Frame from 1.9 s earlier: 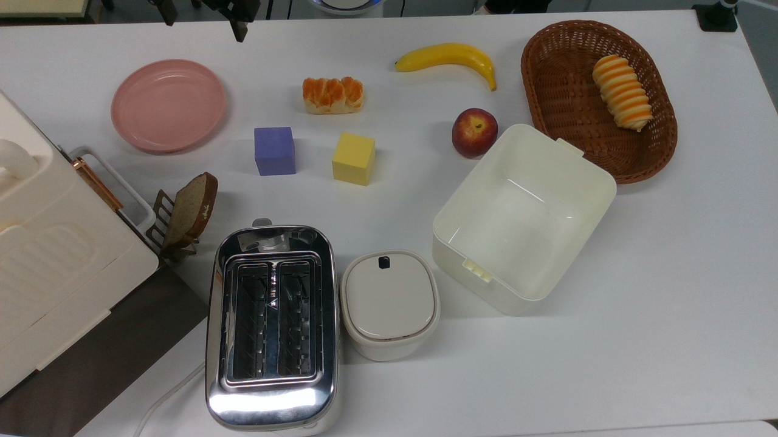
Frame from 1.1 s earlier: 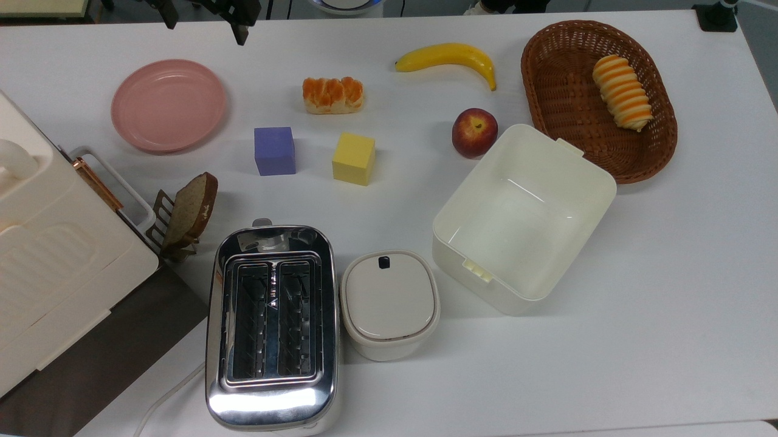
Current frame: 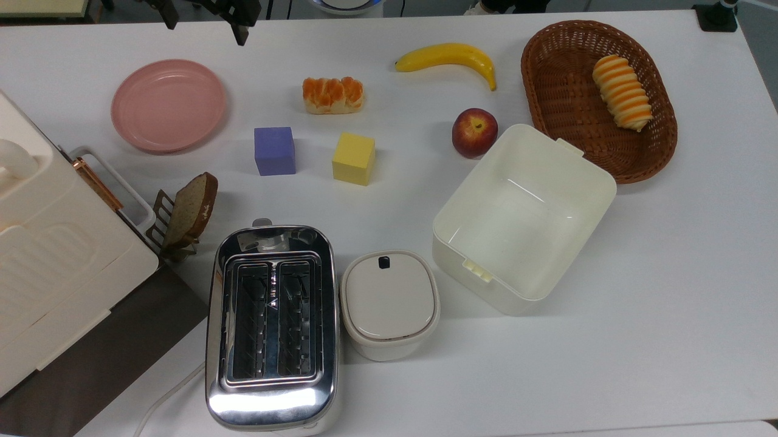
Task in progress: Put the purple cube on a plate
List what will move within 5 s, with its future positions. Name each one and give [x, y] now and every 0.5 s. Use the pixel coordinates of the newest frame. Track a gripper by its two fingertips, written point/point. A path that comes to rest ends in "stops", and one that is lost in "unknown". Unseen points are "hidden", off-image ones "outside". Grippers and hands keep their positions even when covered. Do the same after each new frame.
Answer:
gripper: [176, 24]/[240, 39] [181, 30]/[244, 44] [181, 30]/[245, 44] [182, 30]/[246, 45] [182, 30]/[246, 45] [186, 45]/[249, 59] [191, 61]/[255, 75] [200, 82]/[263, 95] [225, 117]/[284, 123] [232, 126]/[289, 129] [247, 152]/[299, 153]

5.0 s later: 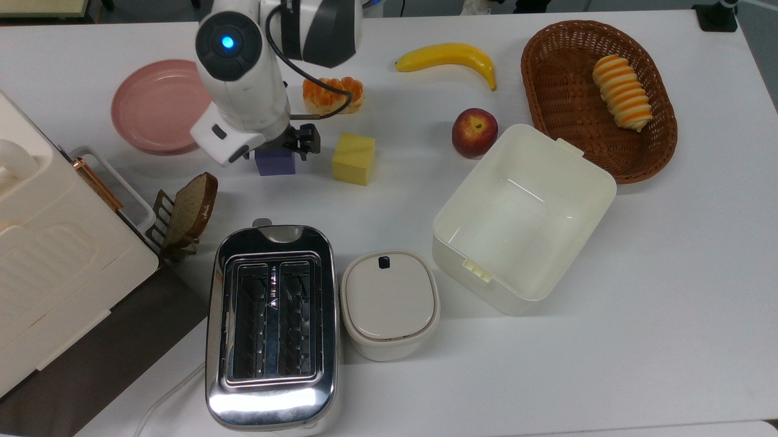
purple cube: [275, 151] [275, 151] [281, 146] [309, 120] [325, 124] [325, 124] [325, 124] [325, 124] [325, 124] [271, 91] [173, 79]
gripper: [249, 153]/[301, 154] [254, 155]/[306, 156] [257, 157]/[306, 157] [271, 159]/[294, 158] [245, 125]/[284, 122] [246, 95]/[299, 87] [261, 96]/[313, 87] [288, 116]/[338, 109] [305, 130]/[349, 124] [274, 95]/[306, 88] [129, 68]/[163, 65]

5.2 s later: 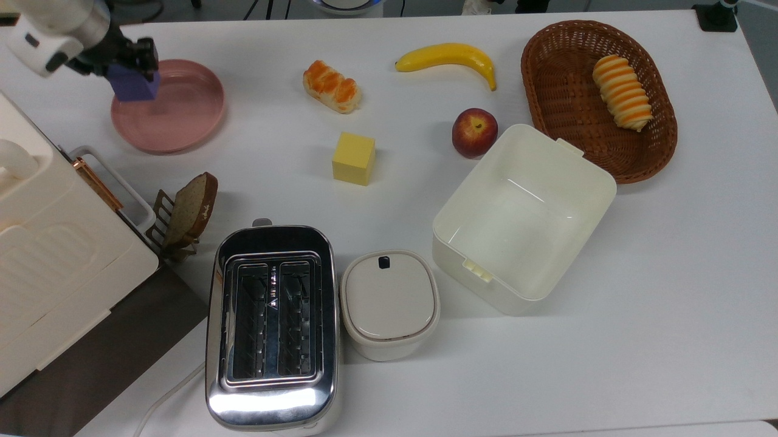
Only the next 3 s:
purple cube: [132, 78] [147, 106] stops
gripper: [117, 80]/[149, 78] [129, 108]/[167, 106] [99, 103]/[154, 105] [105, 85]/[164, 102] [177, 58]/[239, 77] [180, 38]/[244, 56] [204, 46]/[266, 59]

